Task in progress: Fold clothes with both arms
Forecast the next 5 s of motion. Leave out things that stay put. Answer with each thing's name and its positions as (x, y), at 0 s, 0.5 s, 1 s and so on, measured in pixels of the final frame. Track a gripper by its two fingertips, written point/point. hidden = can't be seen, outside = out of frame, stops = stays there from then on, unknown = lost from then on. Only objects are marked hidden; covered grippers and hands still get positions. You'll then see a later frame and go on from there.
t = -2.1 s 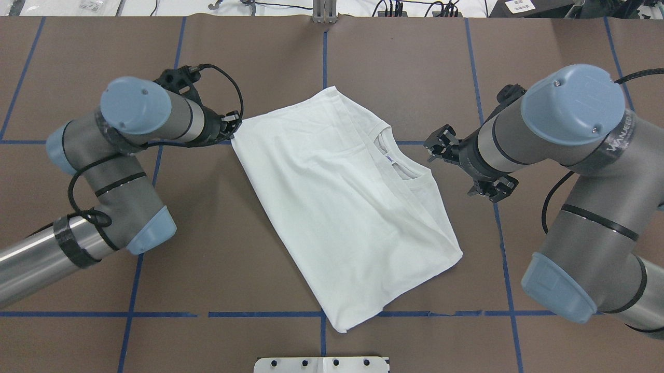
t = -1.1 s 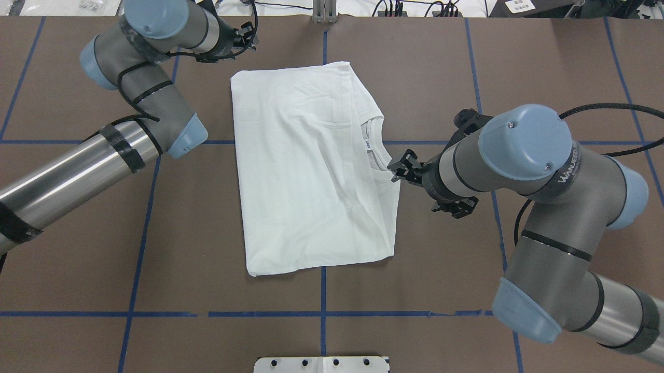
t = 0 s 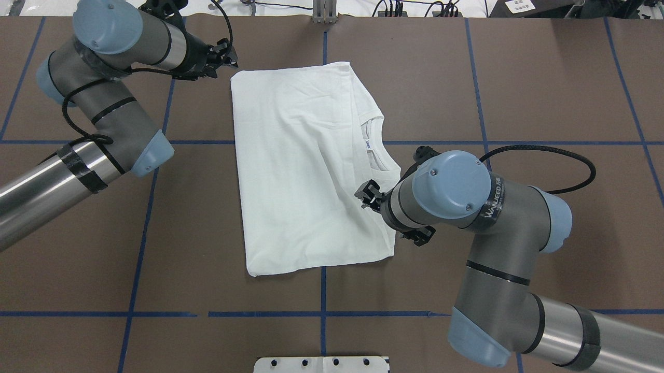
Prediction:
robot's left gripper: (216, 74)/(236, 66) (217, 75)/(236, 66) (217, 74)/(236, 66) (217, 75)/(237, 66) (219, 73)/(238, 64) (219, 72)/(239, 63) (219, 72)/(239, 63) (220, 71)/(239, 63) (222, 78)/(242, 68) (233, 168)/(252, 155) (246, 252)/(266, 240)
robot's right gripper: (367, 211)/(400, 237) (370, 222)/(402, 247) (370, 232)/(400, 253) (373, 236)/(401, 256) (374, 239)/(400, 257) (376, 240)/(398, 255) (378, 241)/(398, 254) (387, 248)/(389, 249) (383, 246)/(385, 248) (377, 250)/(379, 252) (375, 256)/(377, 257)

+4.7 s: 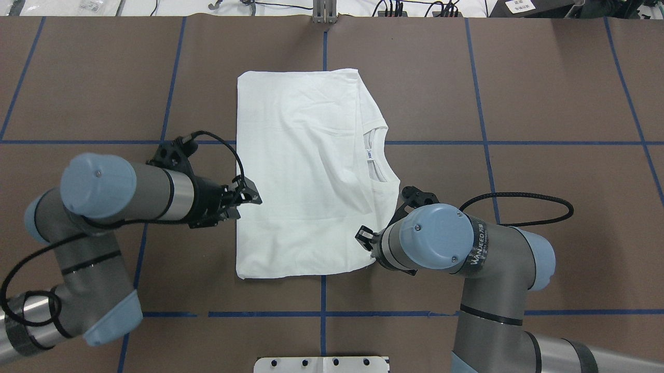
white T-shirt: (312, 174) (313, 175) (313, 176) (313, 177) (313, 177) (313, 177) (316, 188) (318, 205) (318, 182) (318, 159) (317, 147)
robot's left gripper: (240, 212)/(259, 199) (245, 261)/(265, 249) (236, 266)/(259, 254) (234, 271)/(257, 258) (236, 275)/(256, 264) (244, 272)/(248, 270) (239, 280)/(239, 280) (243, 292)/(244, 292) (263, 193)/(264, 193) (255, 117)/(256, 117) (242, 101)/(243, 101)
robot's right gripper: (375, 253)/(377, 255) (376, 256)/(378, 258) (377, 257)/(379, 258) (378, 258)/(380, 259) (377, 259)/(379, 260) (377, 259)/(379, 260) (379, 273)/(381, 275) (394, 279)/(396, 280) (384, 187)/(385, 188) (367, 114)/(369, 115) (363, 87)/(367, 90)

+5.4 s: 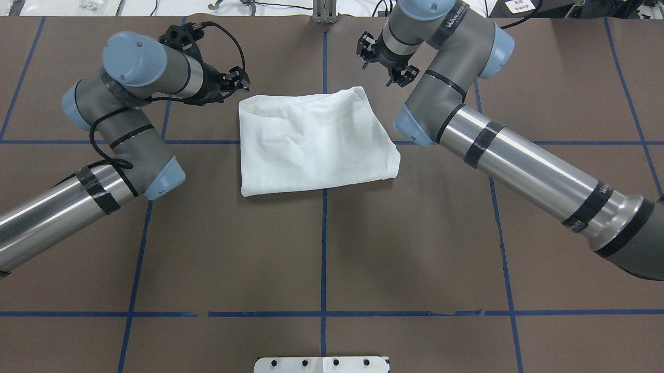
robot's left gripper: (225, 98)/(245, 90) (183, 95)/(216, 89) (89, 65)/(122, 75) outside/(23, 65) outside outside outside outside outside outside outside
robot's right gripper: (369, 69)/(389, 83) (433, 59)/(466, 74) (547, 62)/(586, 62) (633, 91)/outside outside outside outside outside outside outside outside

